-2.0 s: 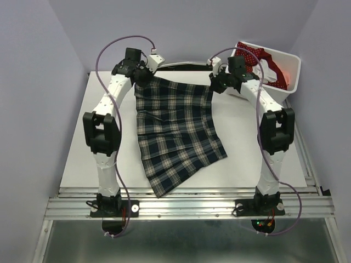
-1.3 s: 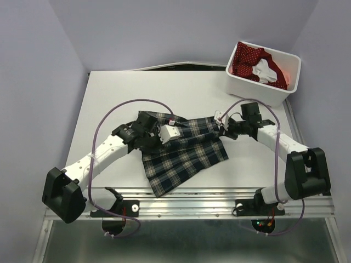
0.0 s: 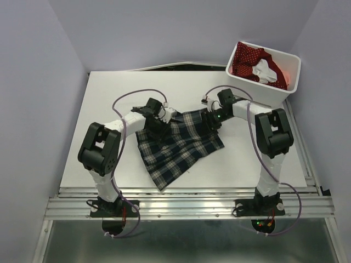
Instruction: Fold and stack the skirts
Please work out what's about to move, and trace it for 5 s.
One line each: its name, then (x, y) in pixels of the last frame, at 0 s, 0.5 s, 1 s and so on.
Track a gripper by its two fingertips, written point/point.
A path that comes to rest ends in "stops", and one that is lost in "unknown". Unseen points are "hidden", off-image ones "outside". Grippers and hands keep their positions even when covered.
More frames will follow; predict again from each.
dark plaid skirt: (175, 145) (172, 134) (172, 132) (172, 132) (172, 132) (172, 132) (174, 134) (176, 135) (177, 136) (176, 138) (170, 137)
robot's left gripper: (161, 139)/(164, 141) (172, 115)/(180, 121) (184, 120)/(193, 128) (186, 121)/(191, 126) (190, 125)/(190, 125) (193, 126)/(193, 126) (199, 130)/(199, 130) (201, 138)/(201, 138) (202, 143)/(202, 143) (201, 144)/(201, 144) (194, 150)/(194, 150)
robot's right gripper: (201, 134)/(206, 133) (196, 110)/(201, 110) (202, 131)/(203, 132) (205, 131)/(209, 135) (206, 133)/(208, 135) (206, 134)/(206, 134) (206, 134)/(206, 134) (206, 134)/(206, 134) (211, 128)/(216, 134) (212, 123)/(218, 129) (218, 117)/(226, 118)

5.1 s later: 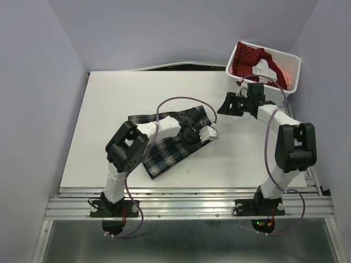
dark plaid skirt: (169, 137) (164, 132) (166, 132) (169, 132) (171, 135) (173, 132) (173, 128) stops
robot's left gripper: (192, 151)/(192, 151) (178, 154)/(178, 154) (167, 149)/(166, 155) (144, 138)/(146, 143) (130, 148)/(132, 151) (142, 120)/(146, 123) (154, 104)/(158, 106) (162, 128)/(162, 128) (162, 128)/(162, 128) (159, 126)/(159, 127) (147, 122)/(157, 130)
robot's right gripper: (217, 111)/(225, 112) (193, 112)/(198, 108) (184, 128)/(185, 126) (189, 135)/(191, 134) (189, 143)/(192, 144) (187, 143)/(191, 145) (182, 138)/(185, 141) (183, 130)/(186, 132) (186, 121)/(187, 121) (186, 117)/(188, 118) (186, 155)/(188, 156)

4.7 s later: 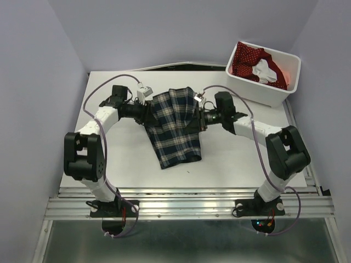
dark plaid skirt: (175, 127) (172, 125) (169, 123) (168, 122) (168, 123) (167, 124) (167, 132) (167, 141) (171, 148) (171, 150) (170, 152)
robot's left gripper: (156, 122)/(159, 124) (138, 107)/(151, 118) (147, 143)/(150, 161) (164, 153)/(162, 170) (175, 146)/(176, 161) (172, 157)/(172, 157) (170, 168)/(170, 168) (174, 172)/(174, 172) (174, 150)/(174, 150) (170, 152)/(170, 152) (170, 155)/(170, 155)
robot's right gripper: (183, 132)/(184, 132) (185, 156)/(185, 157) (178, 134)/(180, 134) (177, 139)/(179, 139) (177, 140)/(178, 140) (176, 139)/(179, 139) (179, 105)/(182, 105) (172, 124)/(174, 124) (176, 141)/(178, 139) (176, 134)/(179, 131) (173, 119)/(177, 115)

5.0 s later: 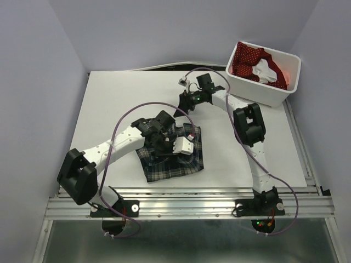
dark plaid skirt: (171, 152) (169, 151) (169, 149) (170, 149) (173, 143) (174, 141) (173, 140) (169, 133) (170, 129) (160, 118) (127, 107)
robot's left gripper: (170, 156)/(170, 156) (170, 147)/(170, 147) (169, 132)/(169, 132) (171, 134)/(171, 134) (177, 122)/(177, 126) (164, 109)/(169, 113) (165, 135)/(171, 136) (151, 122)/(159, 124) (167, 129)/(175, 133) (154, 119)/(167, 122) (117, 111)/(132, 112)
robot's right gripper: (173, 116)/(177, 112) (172, 139)/(173, 136) (175, 143)/(175, 141) (176, 129)/(178, 123) (195, 109)/(202, 108) (186, 118)/(192, 113) (187, 144)/(194, 144) (177, 134)/(185, 134) (194, 113)/(205, 114) (204, 118)/(216, 120) (204, 119)/(215, 121)

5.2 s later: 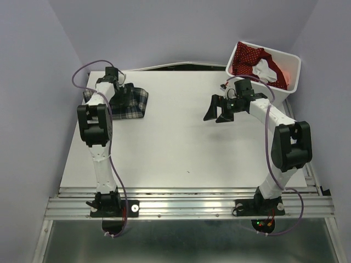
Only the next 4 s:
dark plaid skirt: (117, 103) (110, 96) (111, 95) (113, 93) (115, 92) (116, 91) (118, 89) stops
robot's left gripper: (111, 106)/(126, 108) (107, 94)/(121, 100) (113, 87)/(125, 95) (109, 52)/(126, 63) (90, 120)/(107, 124) (94, 123)/(109, 124) (95, 110)/(110, 111) (95, 111)/(110, 112) (75, 71)/(98, 74)
robot's right gripper: (204, 119)/(215, 121) (204, 120)/(216, 122) (204, 119)/(215, 121) (205, 113)/(215, 114) (205, 112)/(216, 114) (206, 115)/(217, 117) (207, 115)/(218, 117) (207, 116)/(219, 117) (219, 109)/(235, 106)

